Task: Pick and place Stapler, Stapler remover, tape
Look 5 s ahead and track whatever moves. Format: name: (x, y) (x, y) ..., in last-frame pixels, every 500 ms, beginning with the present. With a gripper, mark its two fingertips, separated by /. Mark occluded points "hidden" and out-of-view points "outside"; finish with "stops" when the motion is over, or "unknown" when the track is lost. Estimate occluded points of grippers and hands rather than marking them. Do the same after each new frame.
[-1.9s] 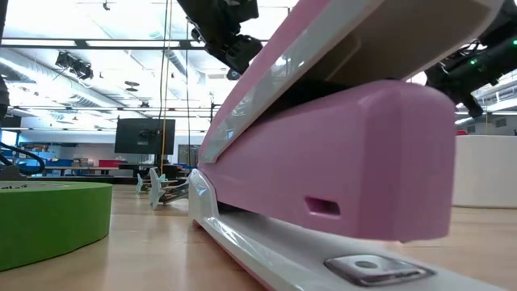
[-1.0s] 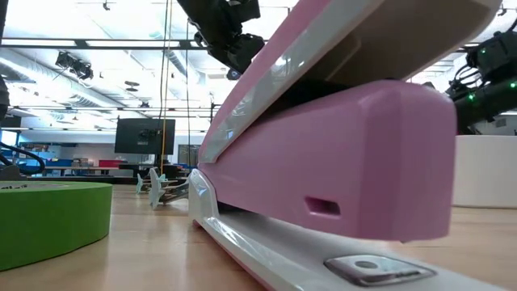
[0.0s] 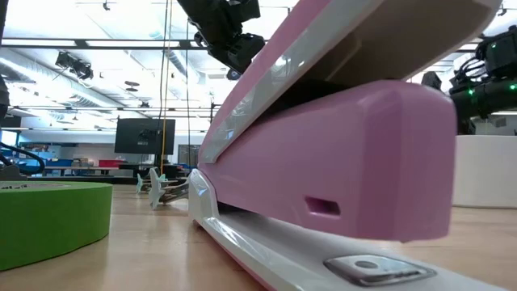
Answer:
robot's left gripper: (244, 73)/(253, 78) (243, 74)/(252, 79) (206, 106)/(208, 112) (164, 149)/(161, 157) (161, 176)/(155, 181) (159, 180)/(152, 182) (156, 177)/(148, 176) (158, 183)/(151, 184) (157, 191)/(156, 191) (244, 113)/(244, 112) outside
robot's right gripper: (400, 112)/(416, 130) (391, 85)/(397, 101) (396, 33)/(387, 54) (397, 19)/(383, 43) (384, 28)/(373, 51) (379, 33)/(369, 56) (378, 35)/(369, 57) (378, 35)/(369, 57) (376, 37)/(368, 58) (365, 50)/(361, 70) (357, 18)/(349, 39)

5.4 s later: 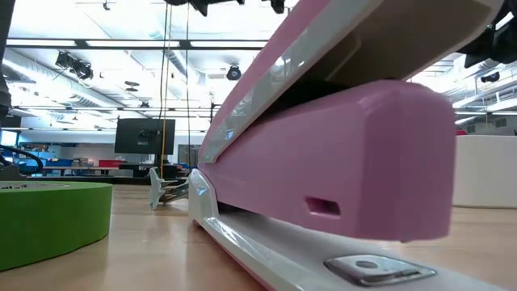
robot's left gripper: outside outside outside outside outside outside (331, 32)/(329, 26) (351, 48)/(348, 38) (334, 75)/(335, 71) (313, 98)/(314, 96) (309, 101)/(310, 100)
robot's right gripper: (356, 1)/(345, 24) outside/(338, 15) outside/(339, 12) outside outside (361, 46)/(361, 46) (362, 78)/(360, 85) (365, 62)/(361, 76) (433, 50)/(413, 75) outside/(500, 83) outside

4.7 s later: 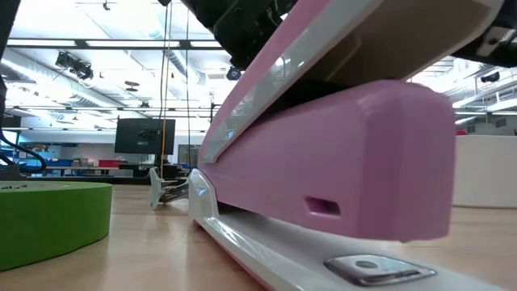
teal staple remover: hidden hidden hidden hidden hidden (467, 67) (476, 55) hidden hidden hidden hidden
robot's left gripper: (311, 100)/(312, 99) (309, 102)/(311, 100) (308, 102)/(311, 99) (306, 104)/(309, 101) (304, 106)/(307, 102) (302, 108)/(305, 104) (302, 108)/(305, 104) (302, 108)/(305, 104) (231, 145)/(229, 150) (219, 155)/(217, 159) (214, 169)/(212, 173)
robot's right gripper: outside outside outside outside outside (488, 70)/(488, 71) (499, 69)/(500, 70) (484, 68)/(487, 71) (466, 61)/(468, 66) (451, 53)/(453, 60) (449, 50)/(451, 58)

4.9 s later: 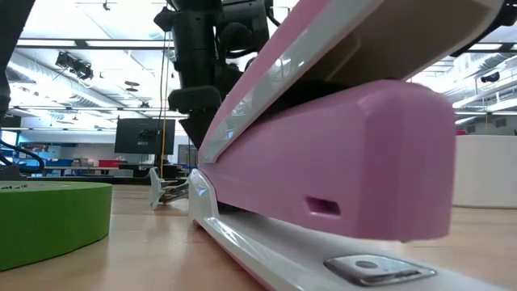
robot's left gripper: (215, 165)/(213, 168) (216, 181)/(214, 185) (208, 180)/(206, 190) (214, 182)/(211, 190) (221, 186)/(220, 189) (247, 134)/(245, 134) (303, 12)/(300, 0) (299, 18)/(297, 10) (306, 16)/(306, 7) (309, 12)/(309, 3) (299, 24)/(298, 7)
robot's right gripper: (450, 51)/(452, 59) (448, 49)/(449, 57) (443, 45)/(444, 54) (439, 43)/(440, 52) (437, 41)/(438, 51) (411, 3)/(408, 18) outside outside outside outside outside

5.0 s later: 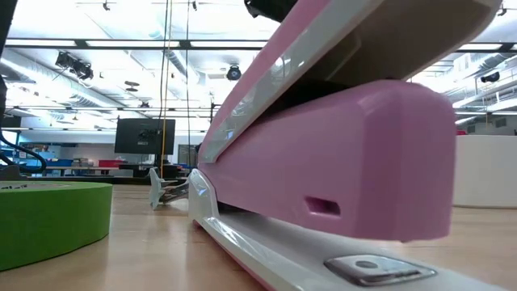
robot's left gripper: (299, 24)/(298, 7) (278, 8)/outside (275, 9)/outside (275, 9)/outside (274, 10)/outside (274, 10)/outside (274, 10)/outside (274, 10)/outside (272, 12)/outside (183, 100)/(177, 89) (171, 159)/(152, 155)

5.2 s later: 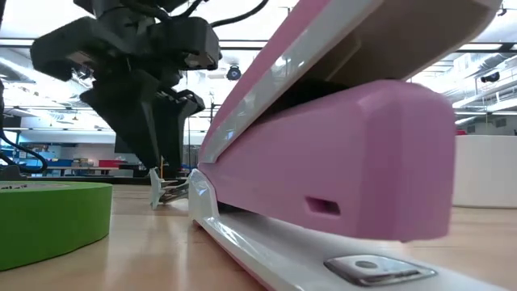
robot's left gripper: (181, 167)/(159, 165) (191, 183)/(174, 186) (186, 201)/(183, 202) (267, 77)/(265, 76) outside outside outside outside outside outside outside

